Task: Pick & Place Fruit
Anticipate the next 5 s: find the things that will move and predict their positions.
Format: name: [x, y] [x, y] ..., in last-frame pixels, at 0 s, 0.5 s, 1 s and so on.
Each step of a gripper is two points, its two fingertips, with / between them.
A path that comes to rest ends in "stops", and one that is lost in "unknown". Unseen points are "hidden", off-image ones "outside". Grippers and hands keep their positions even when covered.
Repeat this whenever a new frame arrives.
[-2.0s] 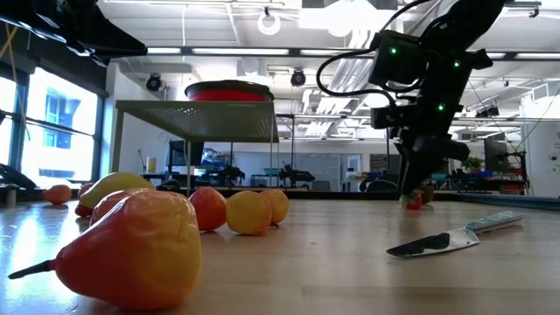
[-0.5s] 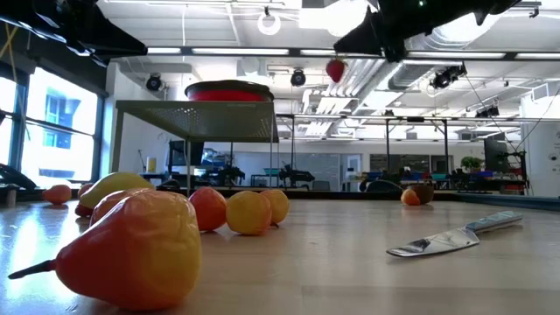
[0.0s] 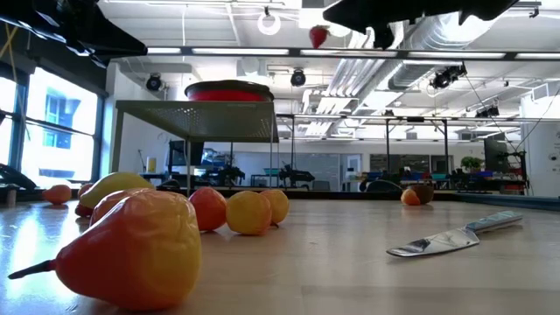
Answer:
red strawberry: [318, 36] [297, 45] [263, 30] [252, 61] [245, 81] hidden hidden hidden hidden hidden hidden
robot's right gripper: [323, 18]/[323, 18] [303, 28]/[303, 28] [271, 12]/[271, 12] [240, 31]/[240, 31] [256, 68]/[256, 68] [261, 80]/[264, 82] [267, 45]/[272, 51] [321, 54]/[321, 54] [350, 103]/[350, 103] [386, 154]/[387, 154] [402, 162]/[402, 162]

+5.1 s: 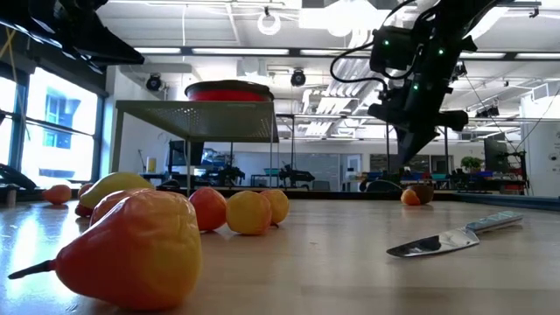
small orange fruit: [411, 197] [411, 197] [411, 197] [411, 197] [411, 197] [411, 197] [408, 197] [405, 197] [404, 197] [404, 197] [393, 196]
robot's right gripper: [403, 162]/[403, 162] [411, 164]/[422, 162] [401, 165]/[428, 165] [397, 169]/[426, 169] [403, 195]/[432, 192] [396, 202]/[424, 200] [399, 203]/[418, 201] [400, 203]/[416, 202] [395, 203]/[410, 203] [394, 203]/[408, 203] [386, 202]/[400, 202]

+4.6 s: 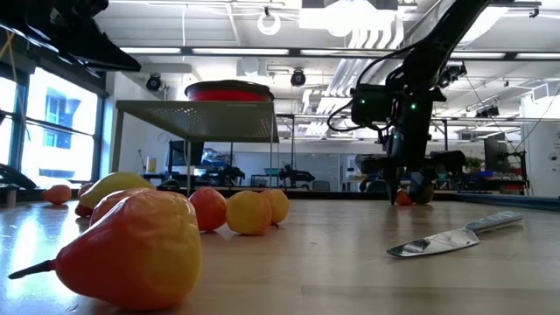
small orange fruit: [403, 197] [391, 195] [381, 195] [362, 171] [323, 108] [288, 63] [259, 53] hidden hidden hidden hidden
robot's right gripper: [393, 203]/[408, 203] [380, 200]/[394, 201] [372, 200]/[386, 201] [352, 189]/[364, 192] [302, 106]/[311, 114] [278, 47]/[285, 56] [245, 50]/[254, 58] [242, 58]/[251, 62] [242, 63]/[255, 70] [256, 53]/[268, 61] [289, 50]/[299, 61]

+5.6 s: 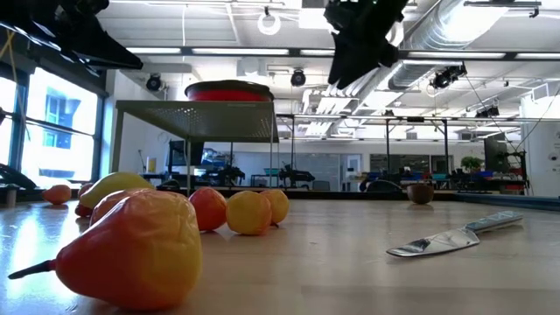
robot's right gripper: [333, 83]/[341, 87] [348, 114]/[352, 116] [368, 145]/[371, 146] [403, 156]/[405, 156] [413, 160]/[414, 160] [430, 162]/[440, 162] [413, 161]/[441, 162] [406, 172]/[435, 172] [410, 193]/[437, 190] [409, 201]/[433, 198] [411, 200]/[431, 198]

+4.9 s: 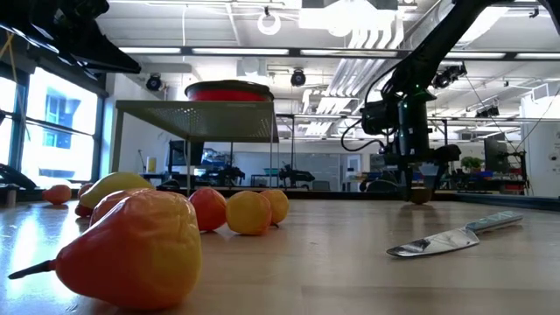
brown kiwi: [419, 195] [409, 176] [363, 105] [331, 63] [316, 44] [284, 61] [260, 73] [245, 81] hidden hidden hidden
robot's right gripper: [411, 200]/[430, 198] [399, 179]/[418, 180] [353, 101]/[367, 112] [325, 55]/[335, 70] [309, 34]/[319, 50] [275, 47]/[285, 63] [237, 55]/[249, 67] [239, 73]/[252, 81] [235, 69]/[251, 78] [241, 50]/[250, 57] [245, 53]/[245, 54]

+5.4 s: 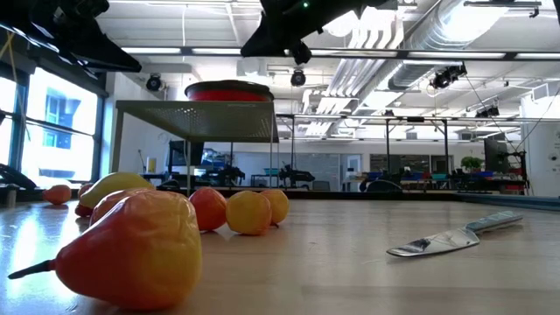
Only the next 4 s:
robot's right gripper: [245, 52]/[245, 53] [249, 51]/[250, 51] [311, 34]/[311, 35] [329, 15]/[329, 16] [330, 6]/[330, 6] [350, 14]/[350, 14] [451, 67]/[451, 67] [526, 82]/[526, 82] [532, 105]/[529, 105]

